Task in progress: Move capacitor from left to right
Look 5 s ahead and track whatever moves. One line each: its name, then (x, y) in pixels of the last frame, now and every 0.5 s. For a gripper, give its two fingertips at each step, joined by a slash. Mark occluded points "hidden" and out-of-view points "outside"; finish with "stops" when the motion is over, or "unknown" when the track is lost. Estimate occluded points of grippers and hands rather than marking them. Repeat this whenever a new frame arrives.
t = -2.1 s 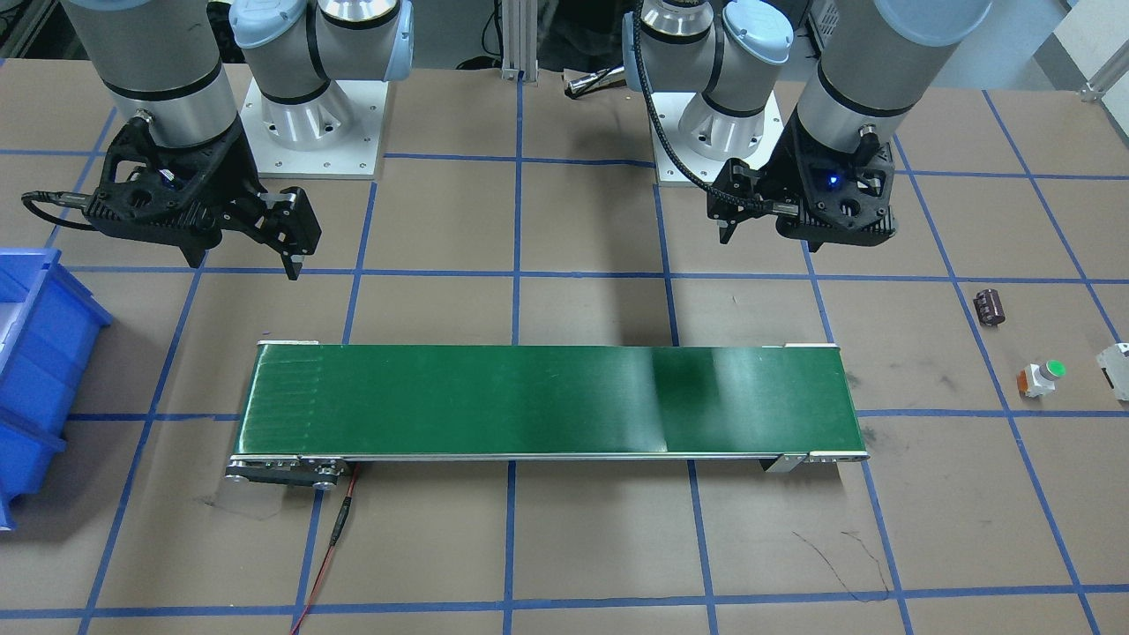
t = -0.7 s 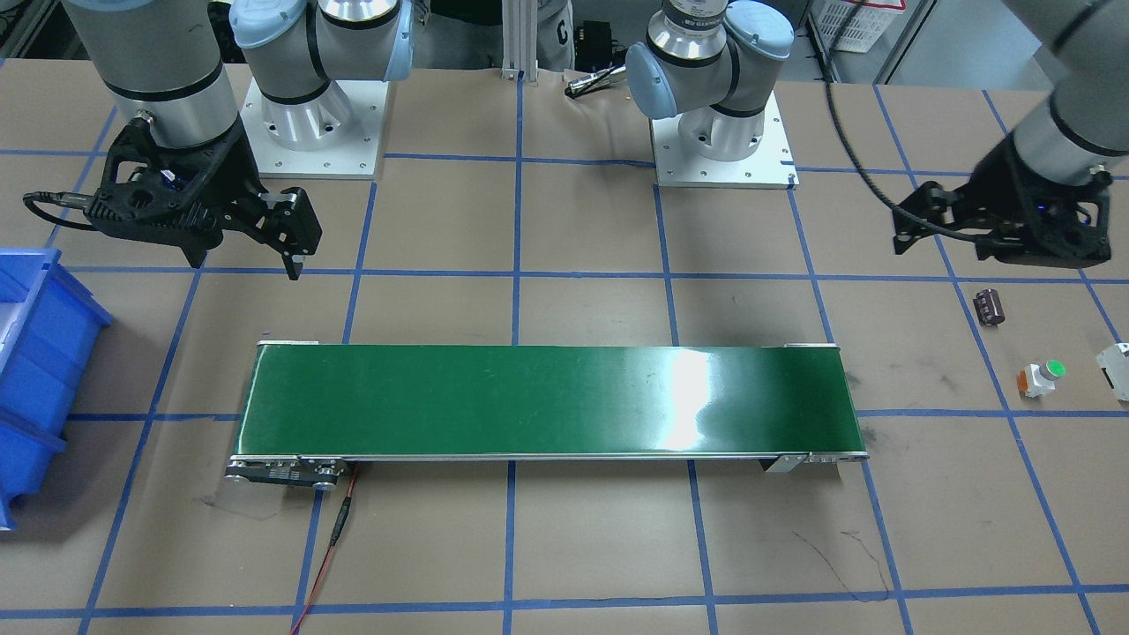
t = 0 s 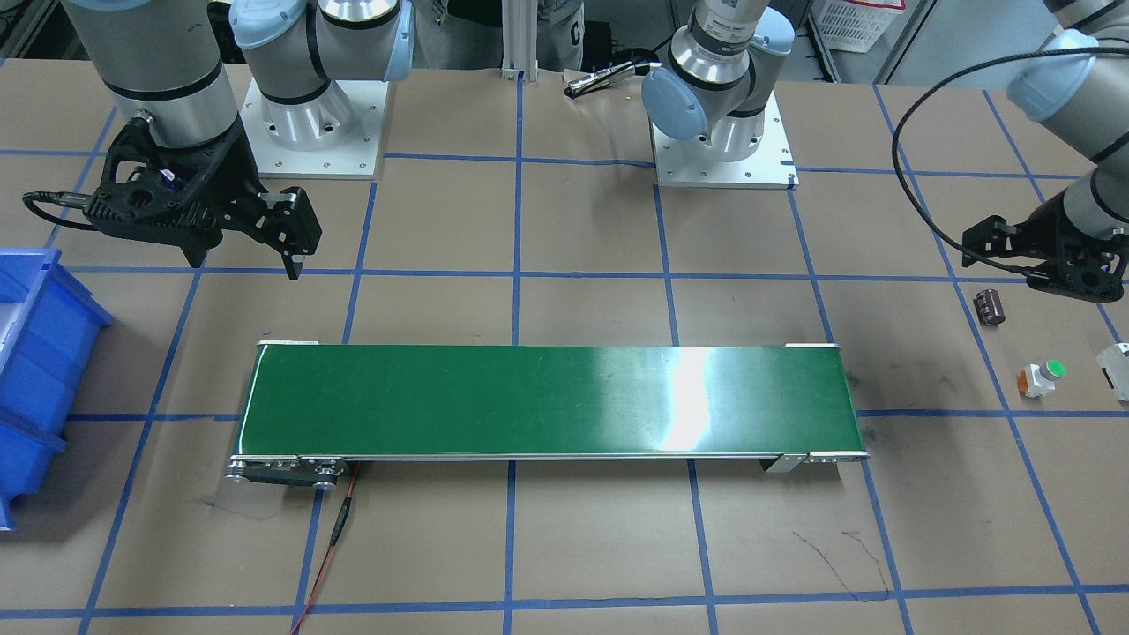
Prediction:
dark cylindrical capacitor: (990, 307) (990, 307) (990, 307) (990, 307) (990, 307) (990, 307) (988, 307) (986, 307) (985, 307) (991, 307) (958, 321)
robot's left gripper: (1031, 274)/(965, 261) (1041, 293)/(981, 278) (1039, 302)/(982, 291) (1027, 304)/(972, 297) (1023, 309)/(970, 304) (1004, 308)/(957, 302) (1002, 308)/(957, 302) (996, 308)/(957, 302) (984, 307)/(963, 303) (988, 305)/(967, 301) (992, 315)/(968, 313)

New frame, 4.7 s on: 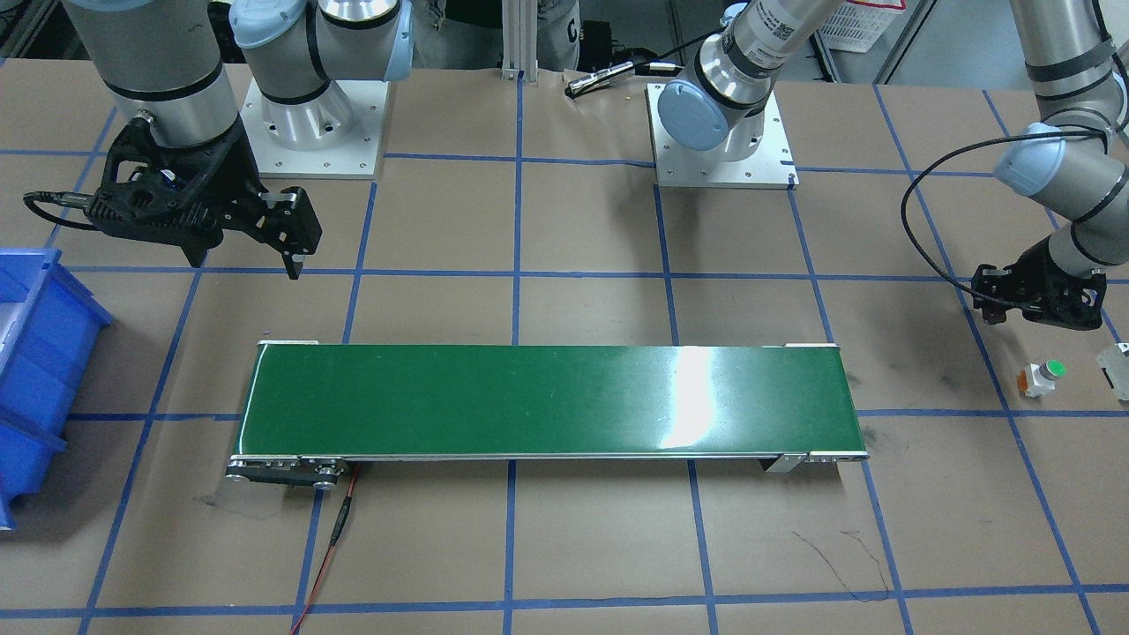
dark cylindrical capacitor: (993, 307) (936, 329) (880, 348) (828, 357) (776, 365) (778, 372) (794, 378) (809, 384) stops
robot's left gripper: (997, 308)/(976, 304) (963, 325)/(938, 323) (886, 347)/(861, 343) (808, 338)/(783, 333) (768, 355)/(746, 351) (775, 378)/(752, 376) (791, 386)/(767, 385) (812, 382)/(788, 383) (808, 366)/(785, 366) (798, 349)/(775, 349) (803, 365)/(779, 365)

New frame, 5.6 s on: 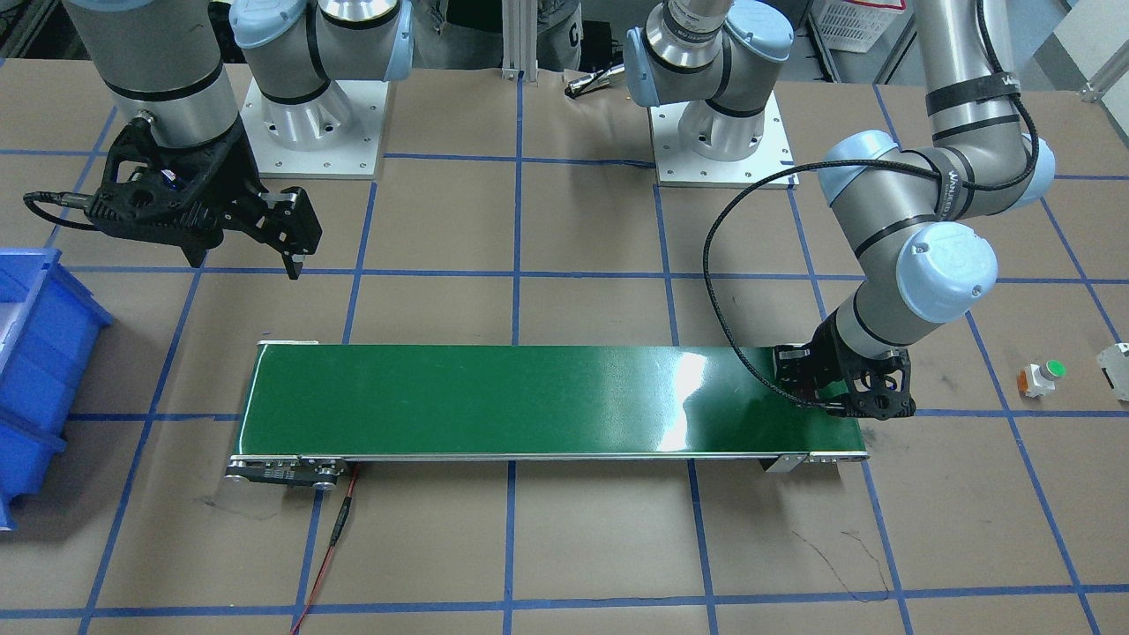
dark cylindrical capacitor: (812, 385) (808, 385) (790, 384) (758, 383) (730, 383) (702, 383) (675, 383) (649, 383) (624, 383) (600, 383) (578, 383)
robot's left gripper: (813, 381)/(787, 381) (845, 383)/(780, 383) (879, 382)/(806, 383) (884, 379)/(810, 380) (885, 378)/(811, 379) (896, 376)/(822, 379) (910, 369)/(836, 374) (854, 320)/(774, 323) (821, 291)/(742, 290) (814, 269)/(736, 267) (813, 263)/(734, 261)
robot's right gripper: (293, 273)/(205, 262) (293, 273)/(205, 262) (293, 273)/(205, 262) (295, 274)/(207, 263) (304, 277)/(217, 269) (331, 290)/(249, 287) (356, 299)/(279, 299) (362, 311)/(289, 312) (366, 332)/(295, 332) (374, 347)/(305, 347) (378, 351)/(307, 352)

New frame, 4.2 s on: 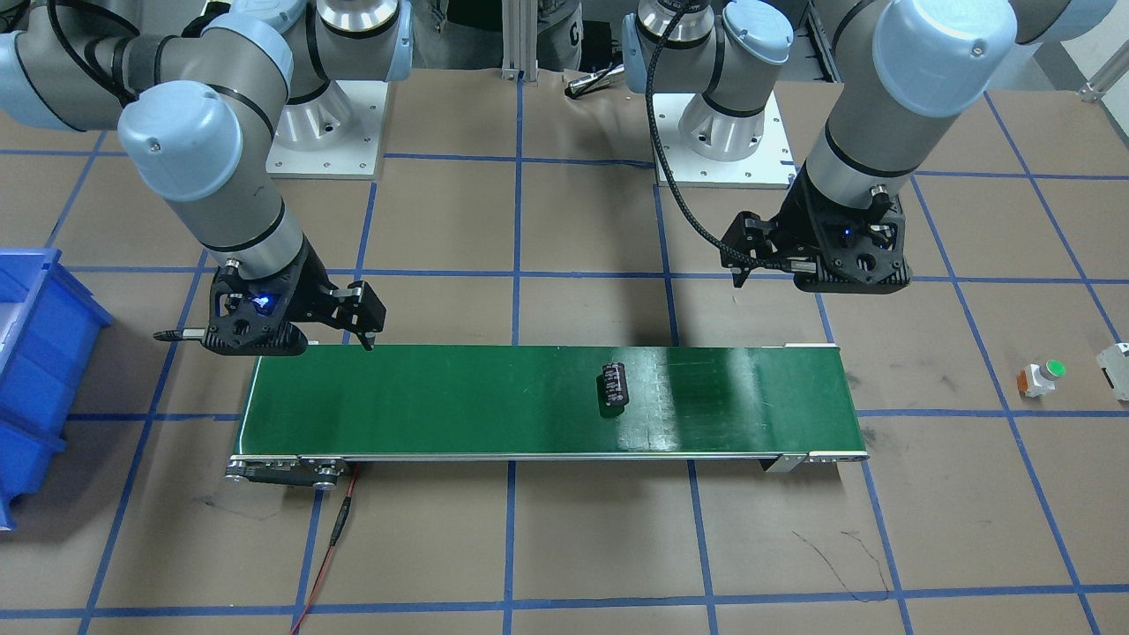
dark cylindrical capacitor: (614, 383) (592, 383) (570, 383) (547, 383) (525, 383) (501, 383) (478, 383) (455, 383) (432, 383) (411, 383) (393, 385)
robot's left gripper: (818, 282)/(739, 281) (814, 265)/(735, 263) stops
robot's right gripper: (368, 341)/(298, 341) (376, 349)/(307, 350) (379, 351)/(308, 352) (384, 361)/(314, 362) (404, 375)/(337, 380) (400, 375)/(332, 379) (399, 371)/(334, 373) (413, 365)/(348, 368) (416, 366)/(351, 369) (416, 370)/(354, 373) (406, 376)/(364, 378)

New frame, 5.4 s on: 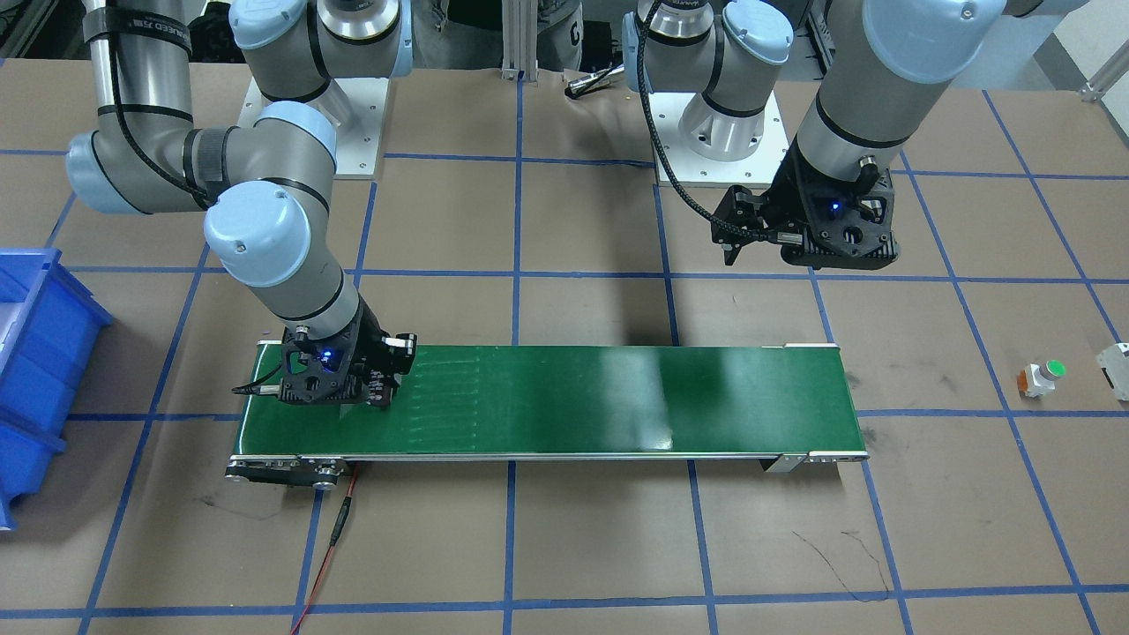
dark cylindrical capacitor: (378, 386) (285, 367) (193, 347) (104, 328) hidden hidden hidden hidden hidden hidden hidden
robot's right gripper: (396, 378)/(373, 379) (353, 357)/(328, 357) (246, 333)/(217, 331) (129, 317)/(99, 315) (33, 326)/(2, 325) outside outside outside outside (5, 384)/outside outside

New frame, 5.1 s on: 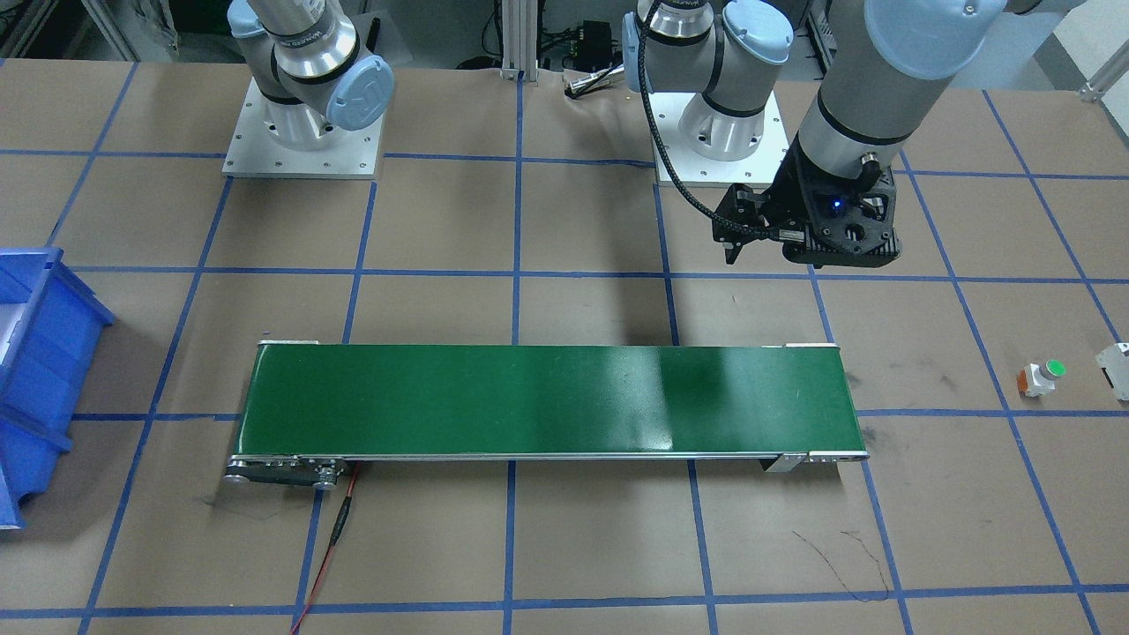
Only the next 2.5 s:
robot's right gripper: outside outside (61, 303)/outside (215, 296)/(128, 288) (297, 282)/(213, 269) (295, 278)/(210, 263)

